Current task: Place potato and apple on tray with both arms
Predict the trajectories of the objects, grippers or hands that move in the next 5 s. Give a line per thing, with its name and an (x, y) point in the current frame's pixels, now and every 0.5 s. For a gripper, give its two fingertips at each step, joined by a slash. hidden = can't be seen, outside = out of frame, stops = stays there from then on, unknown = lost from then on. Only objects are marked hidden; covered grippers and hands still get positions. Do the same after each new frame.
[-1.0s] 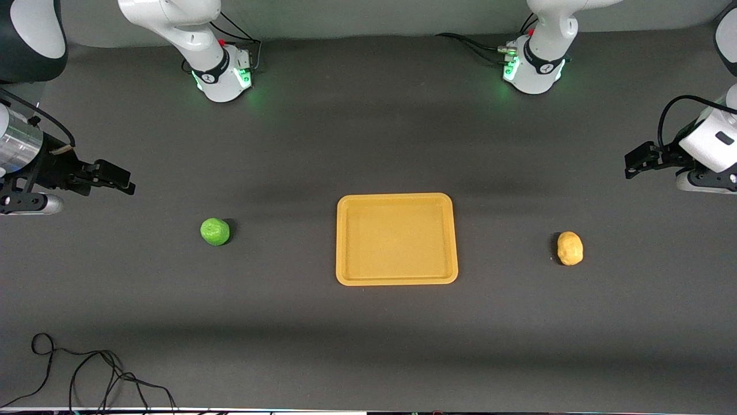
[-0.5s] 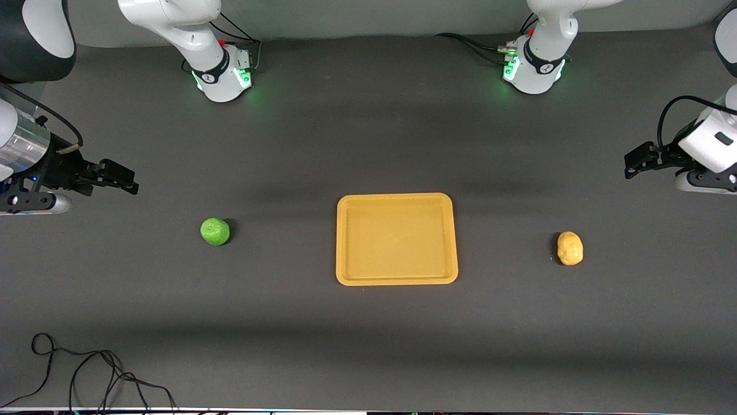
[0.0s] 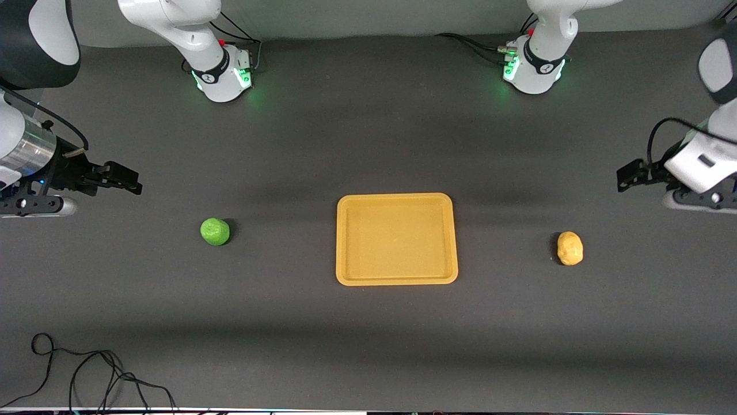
green apple: (214, 232) (214, 232) (214, 232) (214, 232) (214, 232) (197, 228) (165, 213) (196, 211) (277, 213) (349, 218) (367, 233)
yellow potato: (570, 248) (570, 248) (568, 247) (564, 246) hidden hidden hidden (438, 224) stops
robot's left gripper: (620, 189)/(666, 193) (569, 236)/(603, 240) (557, 244)/(588, 247) (560, 246)/(581, 247) (493, 226)/(516, 226) (432, 222)/(452, 223) (427, 222)/(451, 222) (442, 226)/(476, 224) (590, 201)/(635, 198) (650, 179)/(700, 177) (643, 179)/(692, 177)
robot's right gripper: (98, 192)/(139, 190) (120, 211)/(158, 210) (174, 227)/(205, 226) (194, 232)/(223, 230) (202, 232)/(225, 231) (187, 231)/(210, 229) (146, 216)/(174, 212) (178, 213)/(207, 208) (264, 212)/(290, 212) (334, 216)/(357, 219) (354, 231)/(375, 235)

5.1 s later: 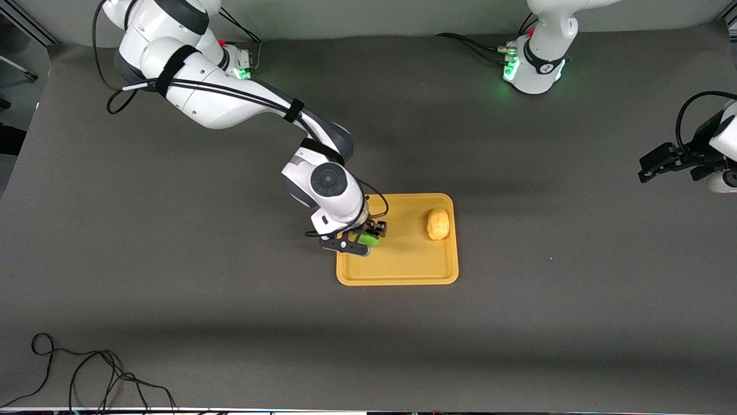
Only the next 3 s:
green apple: (368, 235) (387, 231) stops
robot's right gripper: (355, 232)/(376, 236) (373, 228)/(394, 233) (361, 228)/(390, 235) (308, 229)/(343, 233) (202, 236)/(240, 231) (137, 201)/(179, 200) (118, 188)/(160, 189)

